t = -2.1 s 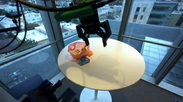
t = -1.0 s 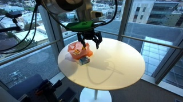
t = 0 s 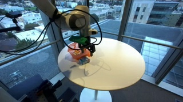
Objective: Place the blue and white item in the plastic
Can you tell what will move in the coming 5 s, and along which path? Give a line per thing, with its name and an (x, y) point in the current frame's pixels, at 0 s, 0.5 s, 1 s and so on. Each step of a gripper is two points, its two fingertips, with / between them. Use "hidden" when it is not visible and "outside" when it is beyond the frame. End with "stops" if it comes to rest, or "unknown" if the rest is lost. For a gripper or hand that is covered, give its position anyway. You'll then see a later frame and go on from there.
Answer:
blue and white carton: (84, 61) (84, 61) (84, 61) (84, 61) (84, 61) (84, 61) (84, 61) (85, 61) (87, 62) (89, 63) (90, 63)
gripper: (91, 56)/(83, 53) (90, 58)/(82, 55) (89, 58)/(82, 55) (89, 59)/(82, 56) (88, 60)/(82, 57) (89, 60)/(82, 57) (89, 61)/(82, 58) (90, 62)/(83, 59) (92, 64)/(85, 60) (93, 63)/(86, 60) (93, 64)/(87, 61)

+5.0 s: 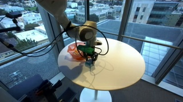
blue and white carton: (90, 63) (92, 61) (94, 52) (89, 49) (84, 46) (80, 43) (78, 50) (77, 56) (76, 60) stops
gripper: (93, 64)/(87, 61) (96, 62)/(90, 59) (97, 53)/(92, 51) (92, 43)/(86, 42) (86, 39)/(81, 39) (84, 43)/(78, 42) (83, 47)/(77, 46) (84, 47)/(76, 46) (86, 48)/(77, 47) (85, 49)/(75, 49) (85, 49)/(75, 50)

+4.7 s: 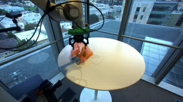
blue and white carton: (76, 60) (76, 60) (76, 60) (76, 60) (76, 60) (76, 60) (76, 60) (77, 60) (78, 58) (78, 55) (79, 52)
gripper: (85, 49)/(74, 50) (85, 49)/(75, 50) (84, 48)/(75, 50) (82, 51)/(73, 53) (80, 54)/(71, 57) (80, 57)/(71, 59) (80, 58)/(72, 60) (80, 59)/(74, 61) (80, 57)/(75, 59) (81, 54)/(75, 56) (82, 51)/(76, 52)

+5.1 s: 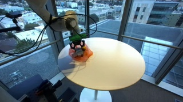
gripper: (82, 50)/(76, 52) (82, 49)/(76, 50) (83, 48)/(75, 49) (82, 47)/(74, 49) (83, 45)/(74, 46) (88, 45)/(79, 47) (91, 47)/(82, 49) (92, 50)/(83, 51) (91, 54)/(85, 54) (90, 55)/(90, 55) (92, 55)/(92, 55)

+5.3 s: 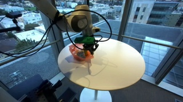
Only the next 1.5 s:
gripper: (93, 54)/(92, 54) (94, 53)/(87, 52) (91, 50)/(80, 48) (87, 46)/(75, 44)

